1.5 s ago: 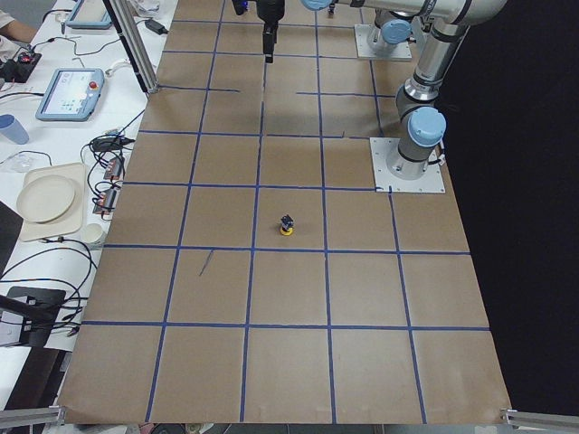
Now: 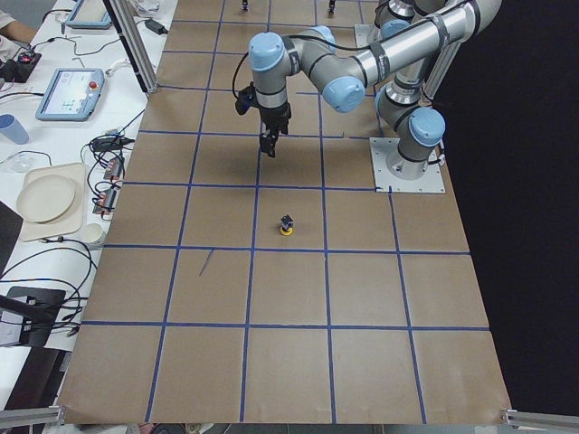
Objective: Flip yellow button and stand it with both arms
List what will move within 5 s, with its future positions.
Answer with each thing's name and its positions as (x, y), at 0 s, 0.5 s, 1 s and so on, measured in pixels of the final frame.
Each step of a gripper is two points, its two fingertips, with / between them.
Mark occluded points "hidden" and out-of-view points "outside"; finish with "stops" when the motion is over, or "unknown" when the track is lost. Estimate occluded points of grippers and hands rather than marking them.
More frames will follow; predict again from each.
robot's left gripper: (274, 157)/(285, 137) (273, 194)/(293, 177) (268, 217)/(293, 206) (278, 226)/(302, 216) (280, 230)/(303, 220) (282, 227)/(296, 222) (279, 222)/(288, 218) (278, 179)/(286, 176) (273, 97)/(282, 94) (271, 30)/(280, 27) (281, 1)/outside

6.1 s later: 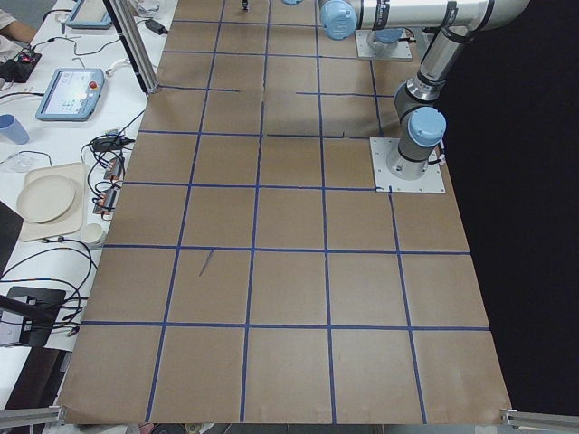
robot's left gripper: outside outside outside outside outside outside outside outside outside (259, 37)/(263, 12) (278, 62)/(281, 45)

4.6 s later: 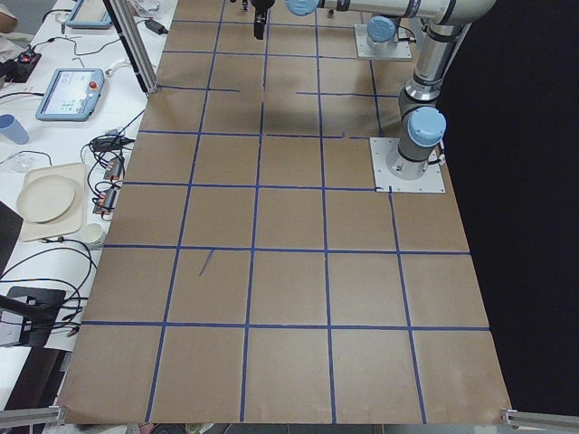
robot's left gripper: (260, 41)/(264, 17) (279, 64)/(283, 46) (279, 67)/(281, 47) (275, 68)/(278, 49) stops
robot's right gripper: outside outside outside outside outside outside stops

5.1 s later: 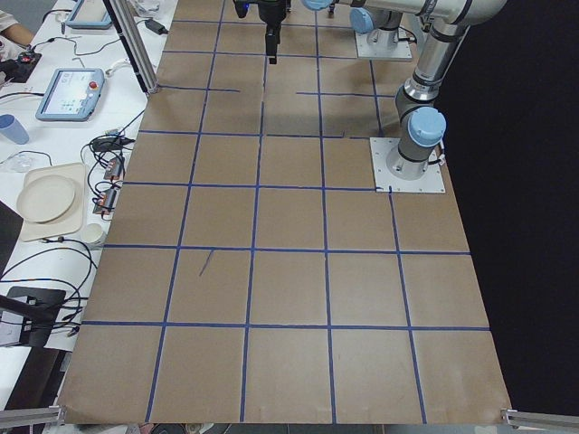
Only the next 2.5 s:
robot's right gripper: (289, 1)/outside outside outside outside outside outside

